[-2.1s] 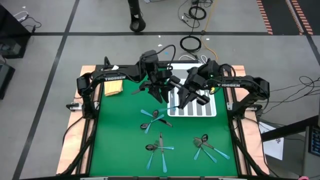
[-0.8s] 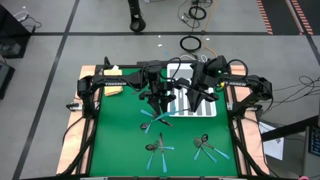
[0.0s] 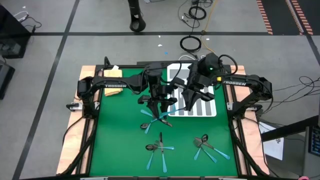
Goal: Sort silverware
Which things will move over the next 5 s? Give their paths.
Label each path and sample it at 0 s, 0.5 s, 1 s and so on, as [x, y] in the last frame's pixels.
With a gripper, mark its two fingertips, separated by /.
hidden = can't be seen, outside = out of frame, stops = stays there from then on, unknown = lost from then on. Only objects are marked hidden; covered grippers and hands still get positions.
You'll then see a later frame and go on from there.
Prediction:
blue-handled fork: [174, 111] [174, 113] [174, 114] [171, 109] [177, 90] [183, 70] [186, 56] [186, 50] [186, 47] [188, 44] [192, 39]
robot's left gripper: [165, 120]/[158, 120] [163, 122]/[161, 122] [165, 122]/[163, 122] [164, 117]/[163, 117] [176, 101]/[175, 101] [185, 77]/[185, 77] [184, 67]/[184, 67] [183, 60]/[183, 60] [183, 59]/[183, 59] [184, 58]/[184, 58] [171, 57]/[172, 58]
robot's right gripper: [189, 110]/[189, 110] [189, 112]/[189, 112] [188, 112]/[187, 111] [188, 107]/[179, 103] [198, 81]/[188, 75] [189, 57]/[185, 50] [188, 47]/[188, 40] [190, 41]/[191, 35] [189, 37]/[190, 34] [190, 33]/[190, 33] [202, 26]/[202, 26]

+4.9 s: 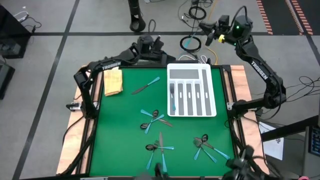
blue-handled fork: [194, 35] [188, 54] [182, 72] [177, 91] [174, 95] [173, 96] stops
robot's left gripper: [174, 58]/[175, 59] [160, 59]/[162, 60] [157, 53]/[159, 53] [153, 49]/[155, 49] [153, 49]/[155, 49] [153, 49]/[154, 49] [153, 50]/[154, 50] [152, 50]/[154, 51] [150, 53]/[152, 53] [146, 64]/[148, 66] [147, 88]/[149, 90]
robot's right gripper: [200, 24]/[200, 24] [193, 50]/[193, 50] [183, 69]/[183, 69] [175, 80]/[175, 80] [171, 86]/[171, 86] [171, 87]/[171, 86] [171, 87]/[171, 86] [171, 86]/[172, 84] [172, 81]/[174, 79] [182, 68]/[184, 65] [188, 74]/[190, 70]

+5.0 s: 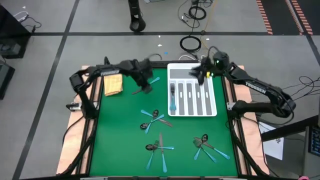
blue-handled fork: [205, 151] [205, 151] [205, 151] [205, 151] [205, 151] [203, 143] [194, 122] [183, 105] [175, 99] [170, 101] [166, 100]
robot's left gripper: [147, 88]/[149, 90] [138, 77]/[140, 80] [128, 68]/[131, 70] [128, 68]/[130, 71] [128, 68]/[130, 71] [128, 69]/[131, 71] [148, 72]/[149, 75] [171, 73]/[169, 75] [169, 76]/[166, 78] [168, 83]/[164, 86] [167, 87]/[164, 90]
robot's right gripper: [188, 74]/[190, 70] [202, 122]/[203, 118] [206, 141]/[209, 138] [204, 151]/[208, 147] [206, 148]/[207, 148] [200, 149]/[200, 149] [188, 112]/[188, 112] [179, 100]/[179, 100] [172, 93]/[172, 93] [169, 97]/[169, 97] [164, 97]/[164, 97]

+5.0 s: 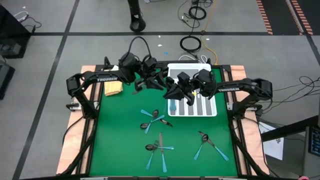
blue-handled fork: [166, 100] [167, 100] [167, 100] [167, 101] [164, 101] [165, 93] [171, 89] [175, 96] [173, 98] stops
robot's left gripper: [167, 87]/[164, 90] [168, 86]/[164, 88] [168, 86]/[165, 88] [170, 91]/[166, 93] [170, 88]/[170, 88] [170, 74]/[170, 74] [175, 75]/[175, 75] [180, 85]/[180, 85] [176, 84]/[176, 84] [175, 83]/[176, 84] [174, 81]/[175, 83]
robot's right gripper: [164, 97]/[164, 97] [166, 97]/[166, 97] [165, 100]/[165, 100] [165, 100]/[165, 100] [165, 100]/[165, 100] [167, 96]/[165, 95] [195, 89]/[196, 87] [206, 83]/[207, 80] [207, 84]/[208, 82] [208, 87]/[209, 84] [208, 87]/[209, 84]

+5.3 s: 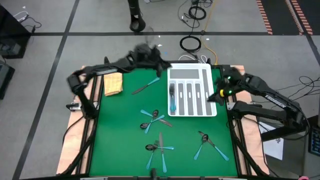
blue-handled fork: [153, 154] [153, 154] [153, 154] [153, 154] [153, 154] [153, 154] [153, 154] [152, 152] [145, 122] [142, 108] [140, 98]
robot's left gripper: [171, 63]/[172, 65] [139, 51]/[141, 54] [130, 58]/[132, 61] [127, 58]/[128, 61] [122, 62]/[124, 65] [121, 63]/[123, 66] [121, 63]/[123, 66] [120, 64]/[122, 67] [122, 67]/[124, 69] [130, 73]/[131, 75] [134, 82]/[132, 83]
robot's right gripper: [206, 101]/[208, 99] [190, 119]/[190, 116] [169, 129]/[167, 125] [159, 144]/[155, 139] [155, 151]/[151, 148] [154, 153]/[150, 149] [154, 153]/[151, 151] [151, 151]/[151, 151] [140, 123]/[140, 123] [141, 90]/[141, 90] [146, 85]/[146, 85]

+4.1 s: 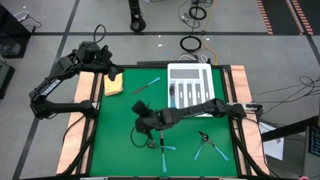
blue-handled fork: [144, 116] [142, 106] [139, 96] [137, 91] [136, 90] [135, 89] [136, 85] [138, 77] [139, 69] [145, 65] [141, 63]
robot's left gripper: [123, 68]/[125, 70] [133, 73]/[133, 74] [136, 86]/[133, 86] [135, 93]/[130, 94] [135, 101]/[130, 102] [131, 103]/[130, 104] [138, 99]/[138, 99] [145, 77]/[145, 77] [157, 55]/[157, 55] [160, 49]/[160, 49] [153, 45]/[153, 45]
robot's right gripper: [141, 111]/[141, 111] [141, 88]/[141, 88] [143, 87]/[143, 87] [139, 86]/[138, 86] [137, 85]/[137, 85] [135, 87]/[135, 87] [139, 83]/[138, 82] [158, 69]/[159, 62] [174, 82]/[176, 74] [151, 87]/[154, 81] [148, 65]/[151, 61]

